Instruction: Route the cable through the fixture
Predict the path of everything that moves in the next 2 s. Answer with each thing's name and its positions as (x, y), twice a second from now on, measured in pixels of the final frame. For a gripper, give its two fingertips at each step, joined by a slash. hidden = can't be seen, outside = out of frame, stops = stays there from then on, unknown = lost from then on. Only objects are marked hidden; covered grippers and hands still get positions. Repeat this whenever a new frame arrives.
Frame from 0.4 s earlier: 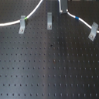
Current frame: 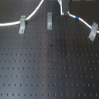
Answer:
white cable with tape marks: (51, 11) (50, 11) (49, 12) (49, 14) (49, 15)
robot gripper: outside (47, 9)/(48, 6) (46, 11)/(47, 8) (45, 15)/(46, 12) (45, 19)/(46, 16)

